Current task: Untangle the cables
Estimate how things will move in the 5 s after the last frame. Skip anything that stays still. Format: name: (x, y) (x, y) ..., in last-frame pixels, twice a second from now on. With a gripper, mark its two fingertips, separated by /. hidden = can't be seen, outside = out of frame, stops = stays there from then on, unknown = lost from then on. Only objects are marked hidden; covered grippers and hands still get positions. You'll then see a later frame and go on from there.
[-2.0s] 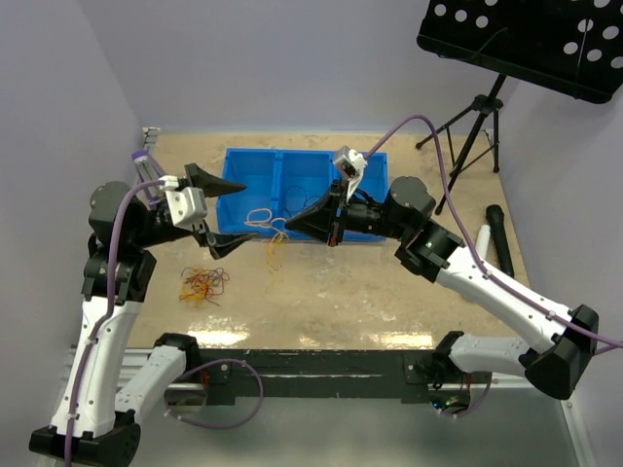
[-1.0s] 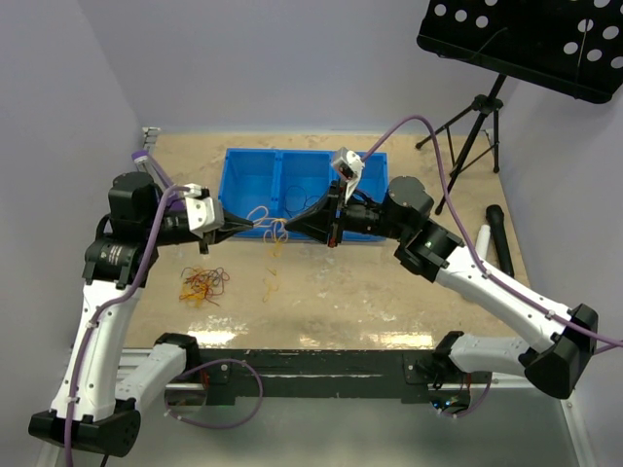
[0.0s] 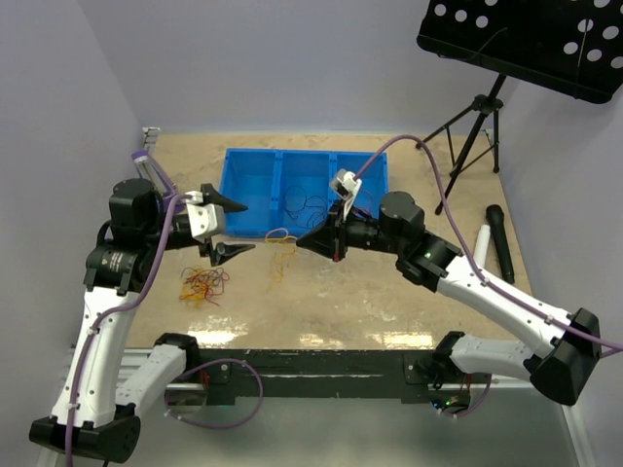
yellow cable: (279, 252) (273, 249) (267, 247) (261, 245) (251, 240) (249, 235) (245, 238) (248, 244) (246, 246) stops
robot's left gripper: (247, 208)/(255, 243) (260, 223)/(262, 259) (266, 229)/(266, 246) (261, 230)/(261, 231) (249, 222)/(250, 223) (247, 207)/(248, 208) (246, 218)/(247, 219) (248, 227)/(248, 228) (246, 222)/(246, 223) stops
robot's right gripper: (297, 241)/(297, 241) (281, 239)/(281, 239) (272, 237)/(272, 237) (271, 235)/(271, 235) (278, 229)/(279, 229) (285, 254)/(295, 241) (285, 242)/(296, 228) (269, 248)/(279, 225) (259, 254)/(268, 231) (250, 254)/(253, 244) (243, 257)/(245, 249)

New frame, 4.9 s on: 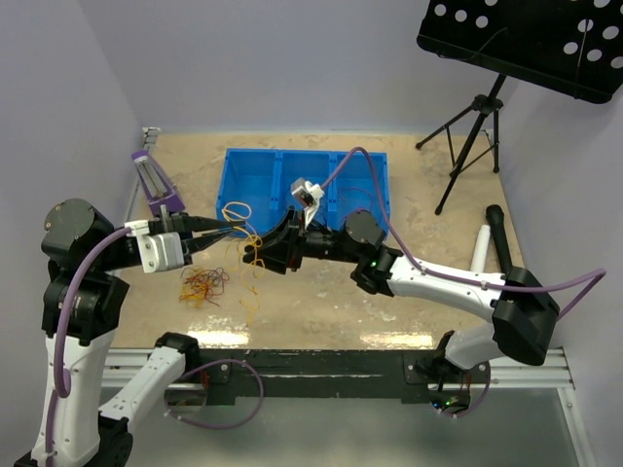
yellow cable: (245, 249) (245, 249) (245, 249) (242, 245) (230, 226) (245, 244) (271, 275) (280, 273) (261, 227) (238, 146) (248, 113)
robot's left gripper: (245, 221)/(245, 223) (245, 222)/(245, 224) (242, 218)/(242, 219) (227, 202)/(227, 204) (189, 158)/(190, 159) (193, 153)/(194, 154) (177, 153)/(185, 161) (207, 180)/(215, 190) (198, 174)/(234, 212) (138, 155)/(192, 178) (160, 179)/(207, 199)
robot's right gripper: (243, 258)/(245, 249) (244, 252)/(244, 252) (249, 256)/(249, 256) (262, 256)/(262, 256) (274, 254)/(274, 254) (279, 253)/(279, 253) (292, 258)/(292, 258) (291, 243)/(291, 243) (272, 179)/(272, 179) (253, 97)/(253, 97) (263, 38)/(263, 38)

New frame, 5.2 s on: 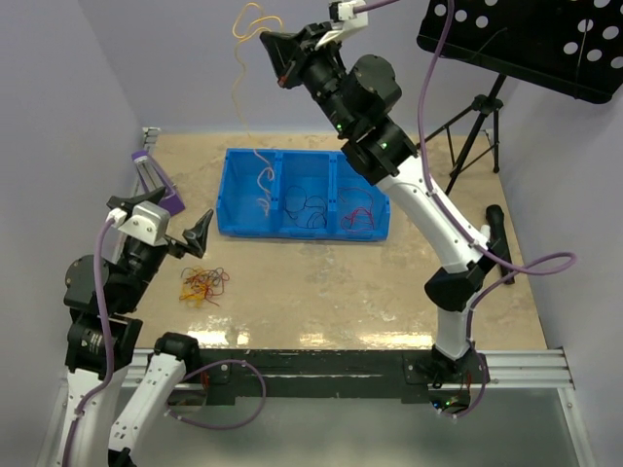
yellow cable: (253, 97) (240, 130) (251, 176) (255, 201) stops
robot's left gripper: (165, 187)/(210, 207) (165, 192)/(210, 212) (161, 192)/(207, 211) (161, 203)/(202, 222) (182, 224)/(211, 248) (200, 253)/(214, 278) (207, 262)/(213, 277) (228, 234)/(229, 236) (213, 253)/(221, 275) (202, 260)/(207, 284) (207, 252)/(210, 269)
robot's right gripper: (265, 33)/(265, 33) (250, 74)/(250, 74) (256, 146)/(256, 146) (249, 186)/(266, 182) (268, 178)/(286, 176) (294, 203)/(308, 201) (294, 210)/(304, 208) (299, 208)/(306, 207) (297, 226)/(308, 221) stops

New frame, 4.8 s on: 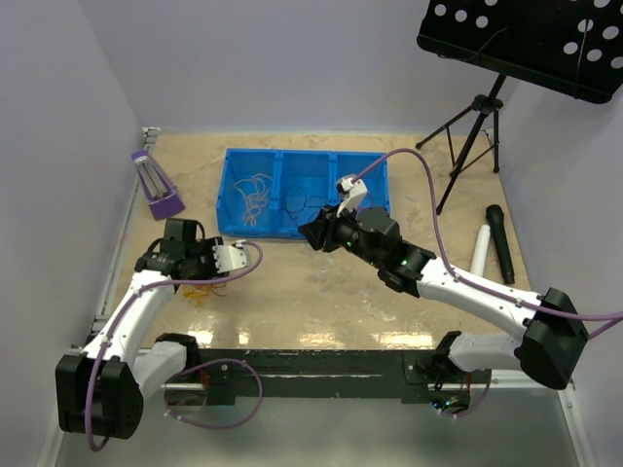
yellow cable: (201, 285) (198, 290) (198, 291) (198, 289) (201, 288) (218, 278) (238, 261) (237, 259) (237, 261) (239, 262) (245, 252)
yellow cable: (198, 288) (197, 293) (197, 293) (197, 291) (200, 290) (217, 282) (238, 265) (237, 263) (237, 265) (238, 265) (243, 251)
red cable: (207, 285) (202, 290) (201, 291) (203, 288) (208, 285) (223, 272) (239, 255) (239, 253) (240, 254) (240, 254) (242, 240)
dark purple cable: (203, 280) hidden hidden hidden (205, 278) (218, 264) (234, 243) (234, 243) (234, 244) (234, 244) (230, 228)
robot's left gripper: (204, 254)/(208, 270) (206, 261)/(209, 277) (203, 242)/(207, 261) (208, 258)/(211, 276) (210, 268)/(211, 269) (217, 237)/(217, 237) (228, 235)/(228, 236) (228, 235)/(228, 235) (229, 237)/(229, 237) (228, 236)/(228, 236) (213, 218)/(213, 218)
robot's right gripper: (299, 228)/(308, 224) (300, 228)/(308, 224) (300, 228)/(308, 224) (301, 230)/(309, 226) (301, 229)/(308, 226) (301, 229)/(307, 227) (273, 269)/(284, 257) (254, 275)/(263, 265) (239, 270)/(245, 264) (247, 271)/(247, 270) (276, 272)/(276, 272)

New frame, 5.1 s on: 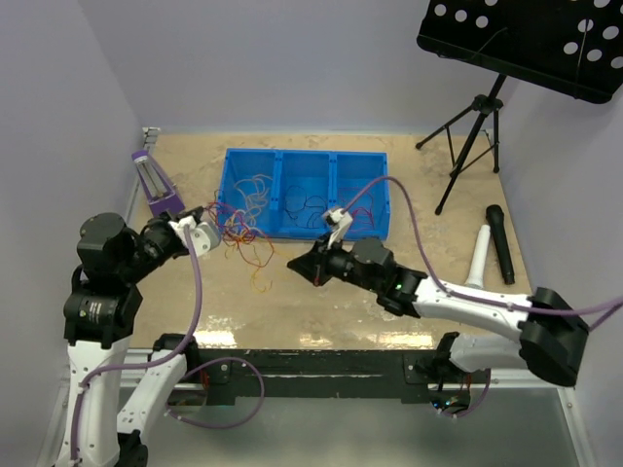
yellow cable: (247, 249) (295, 212) (332, 198) (346, 176) (351, 158) (278, 172) (247, 184) (247, 195) (254, 198) stops
yellow cable: (244, 246) (250, 215) (273, 231) (267, 264) (261, 294) stops
red cable: (242, 235) (252, 218) (245, 262) (239, 266) (234, 270) stops
dark purple cable: (229, 223) (235, 209) (247, 234) (228, 251) (211, 267) (211, 268) (211, 267) (207, 253) (216, 234) (256, 199) (305, 183)
robot's left gripper: (202, 208)/(202, 208) (171, 199)/(171, 199) (178, 255)/(178, 255) (180, 285)/(180, 285) (193, 261)/(194, 261) (200, 265)/(200, 265) (199, 261)/(199, 261) (194, 251)/(195, 251) (194, 220)/(194, 220) (238, 183)/(238, 184) (294, 160)/(294, 160)
robot's right gripper: (289, 263)/(289, 263) (346, 217)/(346, 217) (407, 167)/(407, 167) (442, 141)/(442, 141) (369, 126)/(369, 126) (289, 141)/(289, 141) (254, 166)/(254, 166) (248, 183)/(260, 181) (258, 149)/(281, 148) (331, 150)/(355, 153) (345, 159)/(367, 165)

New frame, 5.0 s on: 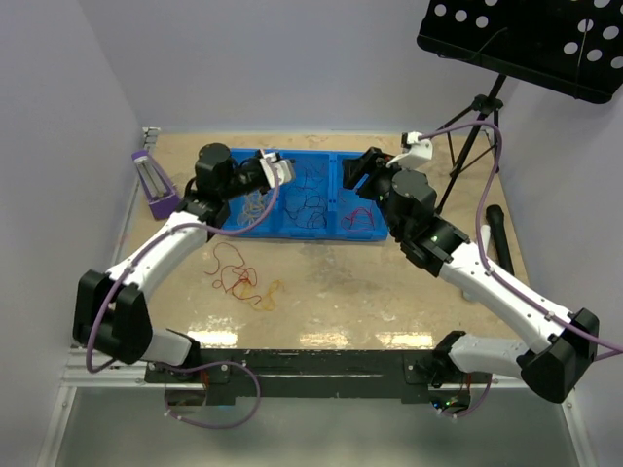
yellow cable: (261, 295) (261, 295) (261, 295) (261, 295) (261, 295) (264, 297) (296, 244) (330, 198) (367, 149) (274, 144) (262, 184)
red cable: (235, 272) (235, 272) (235, 272) (235, 272) (235, 272) (236, 270) (250, 258) (255, 255) (243, 269) (229, 261) (228, 261)
dark purple cable: (306, 183) (300, 190) stops
robot's left gripper: (293, 162)/(293, 162) (274, 151)/(288, 176) (228, 213)/(240, 248) (228, 260)/(232, 293) (223, 263)/(226, 294) (223, 275)/(224, 283) (217, 257)/(217, 257) (202, 269)/(203, 269) (197, 292)/(197, 292) (201, 286)/(201, 286) (205, 268)/(205, 269)
robot's right gripper: (345, 160)/(367, 165) (343, 164)/(365, 169) (281, 263)/(303, 254) (274, 291)/(296, 282) (263, 292)/(283, 284) (267, 288)/(273, 285) (295, 256)/(295, 256) (370, 172)/(370, 172) (382, 122)/(382, 122) (315, 111)/(315, 111) (262, 145)/(262, 145)

